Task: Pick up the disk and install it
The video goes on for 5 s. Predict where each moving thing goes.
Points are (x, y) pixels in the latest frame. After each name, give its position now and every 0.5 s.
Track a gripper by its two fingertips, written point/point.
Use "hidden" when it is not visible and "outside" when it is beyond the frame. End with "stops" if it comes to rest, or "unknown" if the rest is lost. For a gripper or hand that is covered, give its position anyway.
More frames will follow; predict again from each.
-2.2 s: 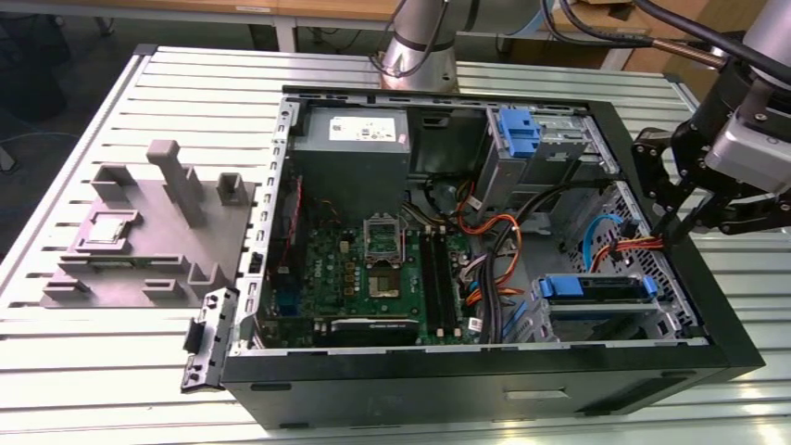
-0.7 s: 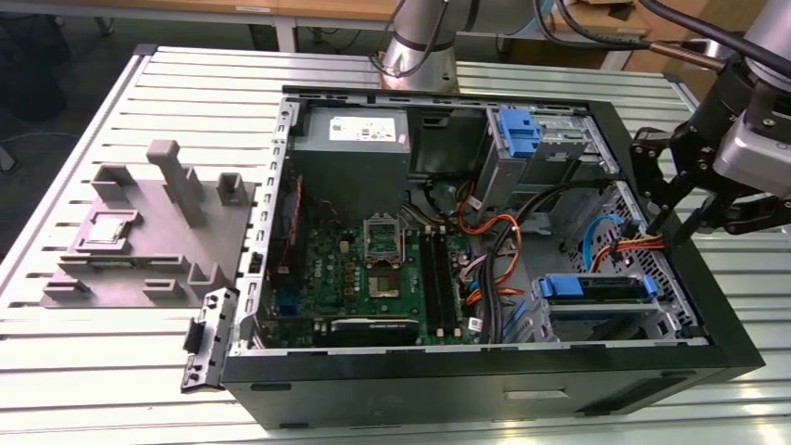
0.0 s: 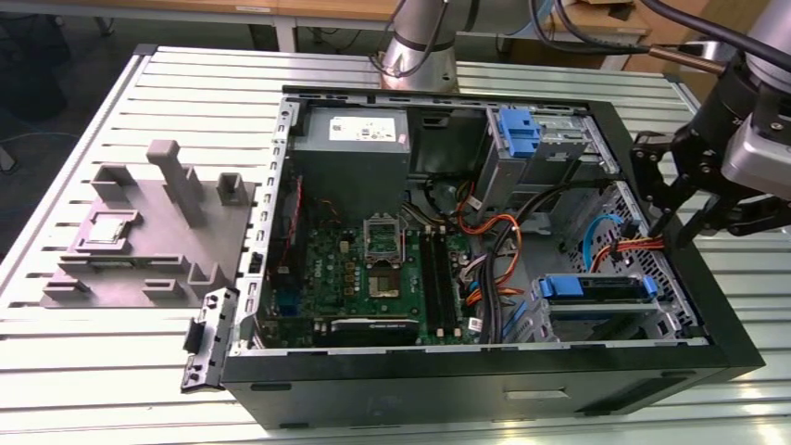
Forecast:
gripper: (658, 231)/(682, 240) (661, 232)/(685, 242) (661, 234)/(685, 243) (660, 236)/(685, 245) (666, 240)/(682, 245) stops

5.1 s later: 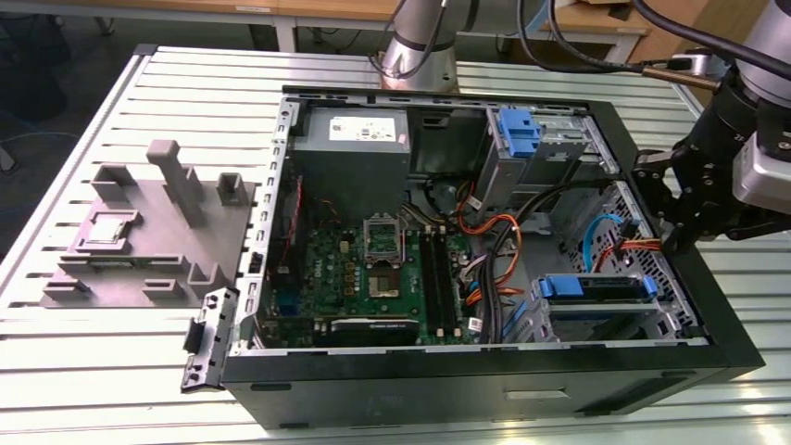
gripper: (672, 244)/(680, 247) (669, 244)/(677, 246) (662, 244)/(669, 246) (663, 246)/(670, 248) (663, 248)/(671, 251) (663, 250)/(670, 253) (659, 250)/(666, 253) (659, 252)/(666, 256) (659, 254)/(666, 259) (653, 254)/(660, 259) (651, 255)/(658, 260)

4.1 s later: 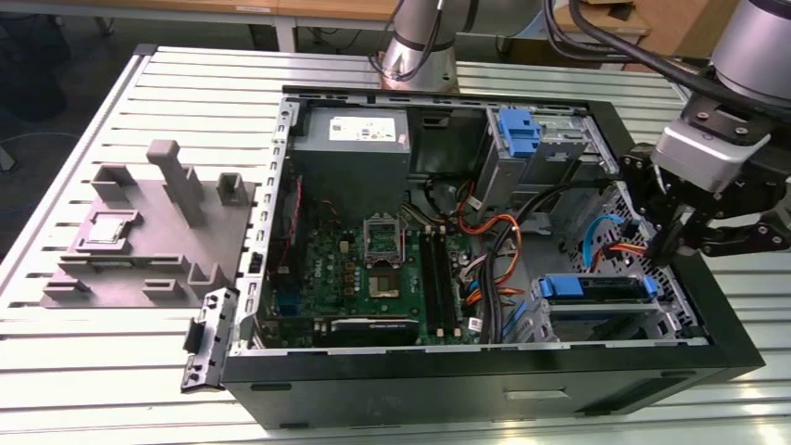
gripper: (659, 255)/(665, 259) (652, 254)/(659, 259) (651, 255)/(657, 260) (650, 256)/(656, 261) (648, 257)/(654, 262) (645, 257)/(651, 262) (643, 258)/(648, 264) stops

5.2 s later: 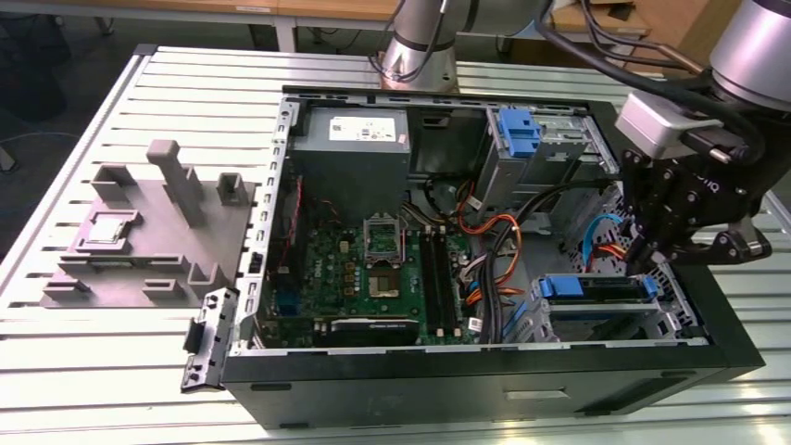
gripper: (638, 261)/(643, 267) (636, 262)/(641, 267) (634, 259)/(638, 265) (632, 261)/(636, 267) (632, 265)/(636, 271) (631, 267)/(634, 273) (627, 268)/(630, 274) stops

